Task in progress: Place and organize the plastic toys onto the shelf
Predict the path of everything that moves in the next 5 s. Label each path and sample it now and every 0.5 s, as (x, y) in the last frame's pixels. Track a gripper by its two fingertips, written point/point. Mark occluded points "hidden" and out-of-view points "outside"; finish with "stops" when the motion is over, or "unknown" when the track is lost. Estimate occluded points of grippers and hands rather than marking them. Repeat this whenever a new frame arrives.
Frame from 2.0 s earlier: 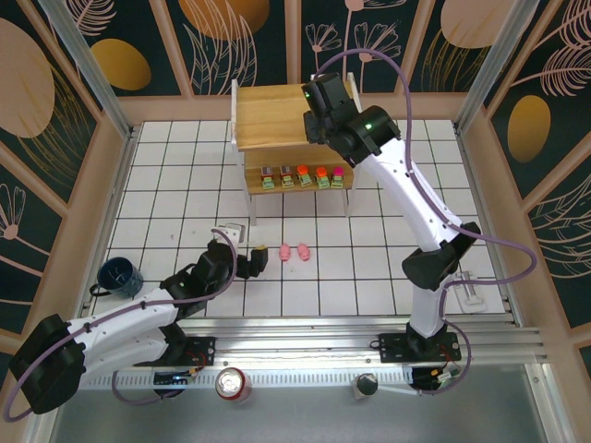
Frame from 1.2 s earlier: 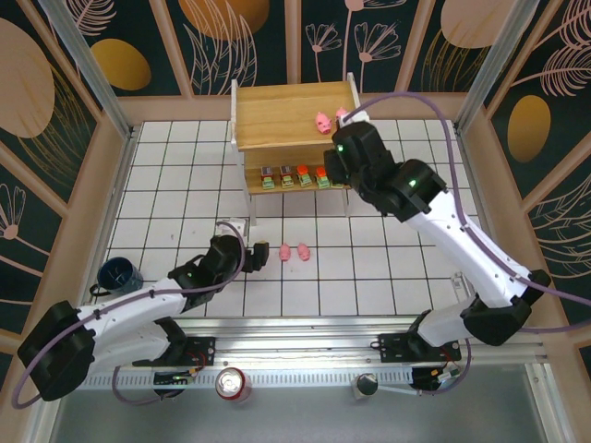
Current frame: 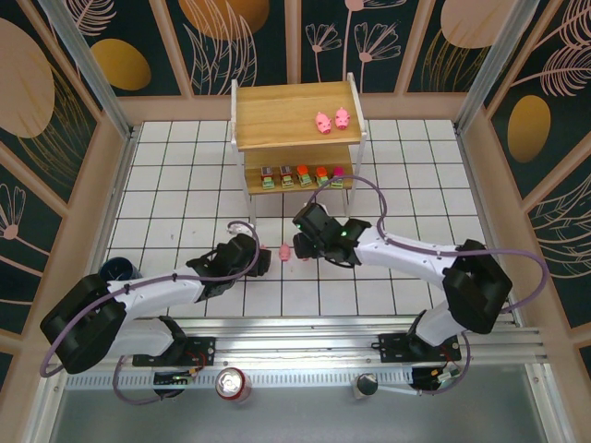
robot's right gripper: (301, 245)/(319, 241) (297, 250)/(315, 247) (299, 254)/(314, 250) (298, 253)/(311, 249) (299, 253)/(311, 250) (301, 254)/(311, 251) (298, 237)/(309, 234) (296, 214)/(307, 211) (292, 189)/(305, 185) (286, 141)/(300, 138) (294, 126)/(307, 123)

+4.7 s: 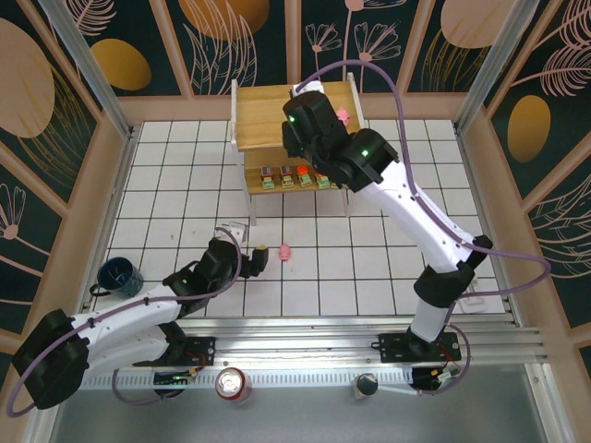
robot's left gripper: (233, 240)/(262, 247) (233, 239)/(262, 246) (234, 238)/(263, 246) (234, 238)/(263, 246) (235, 239)/(264, 247) (235, 240)/(263, 247) (236, 242)/(262, 245) (239, 246)/(264, 247) (241, 250)/(264, 252) (244, 248)/(265, 250) (242, 245)/(265, 246)
robot's right gripper: (292, 128)/(306, 126) (297, 126)/(310, 124) (299, 125)/(312, 123) (294, 125)/(311, 122) (295, 118)/(316, 114) (314, 129)/(336, 126) (328, 192)/(345, 189) (328, 218)/(343, 217) (328, 223)/(342, 222) stops

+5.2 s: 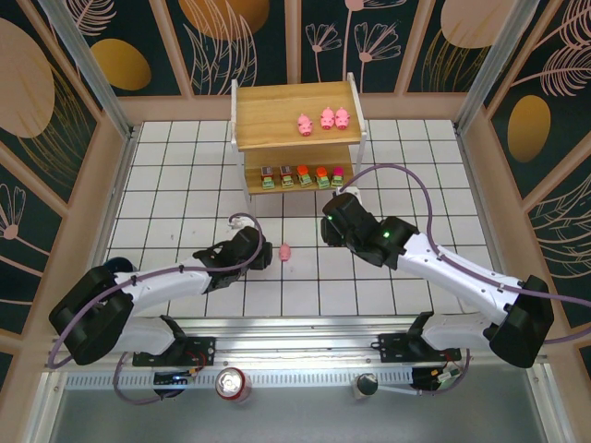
robot's left gripper: (242, 246)/(265, 247) (244, 253)/(267, 255) (249, 254)/(267, 256) (251, 254)/(267, 255) (252, 256)/(265, 257) (254, 253)/(262, 254) (262, 233)/(271, 234) (273, 190)/(283, 191) (287, 149)/(299, 150) (275, 117)/(287, 117) (278, 118)/(290, 118)
robot's right gripper: (328, 225)/(342, 224) (329, 226)/(344, 225) (330, 227)/(344, 226) (331, 227)/(344, 226) (332, 228)/(345, 227) (332, 228)/(345, 228) (334, 230)/(347, 229) (336, 235)/(349, 234) (334, 240)/(346, 239) (330, 244)/(342, 243) (330, 244)/(342, 244)

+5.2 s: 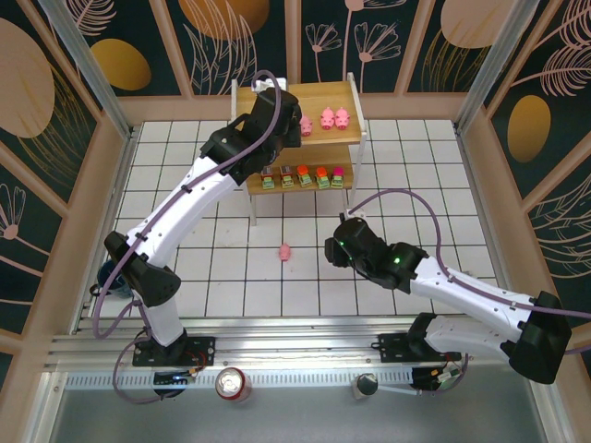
robot's left gripper: (277, 119)/(289, 118) (276, 124)/(288, 124) (276, 124)/(291, 123) (272, 121)/(290, 120) (254, 111)/(273, 110) (223, 146)/(246, 145) (212, 193)/(239, 191) (202, 213)/(227, 209) (202, 220)/(228, 217) stops
robot's right gripper: (330, 244)/(342, 244) (330, 244)/(342, 244) (330, 245)/(342, 244) (330, 245)/(341, 244) (320, 249)/(336, 247) (300, 251)/(319, 248) (284, 252)/(303, 248) (275, 256)/(295, 251) (273, 258)/(292, 253) (276, 255)/(292, 251) (278, 253)/(288, 251)

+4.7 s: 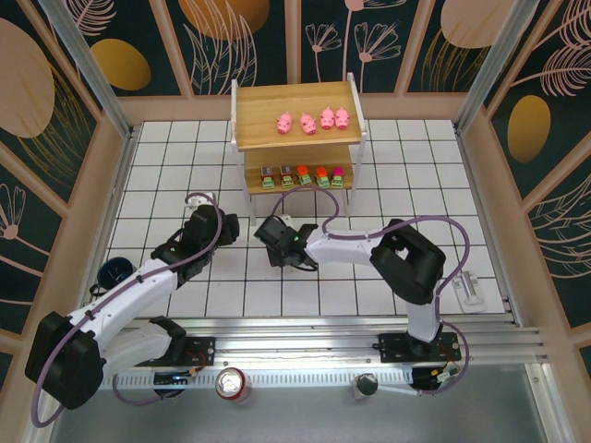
robot's right gripper: (277, 254)/(289, 251) (279, 253)/(288, 251) (280, 251)/(289, 249) (274, 239)/(282, 237) (269, 215)/(276, 213) (265, 178)/(273, 176) (243, 141)/(252, 139) (254, 123)/(264, 121) stops

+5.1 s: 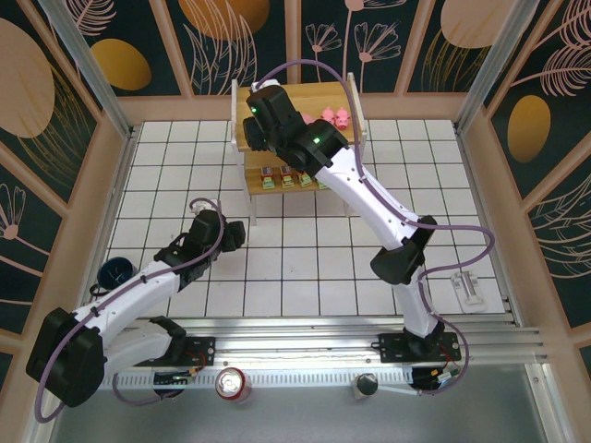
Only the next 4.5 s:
robot's left gripper: (211, 229)/(236, 226) (211, 229)/(236, 225) (207, 226)/(237, 221) (200, 216)/(234, 210) (186, 212)/(220, 203) (163, 205)/(197, 193) (159, 196)/(194, 187) (154, 202)/(189, 195) (160, 200)/(193, 197) (162, 200)/(195, 197)
robot's right gripper: (253, 126)/(267, 123) (251, 126)/(268, 123) (259, 120)/(281, 115) (314, 134)/(343, 131) (389, 162)/(419, 167) (411, 173)/(441, 185) (403, 189)/(435, 199) (399, 193)/(431, 199) (397, 196)/(428, 200) (395, 199)/(426, 201)

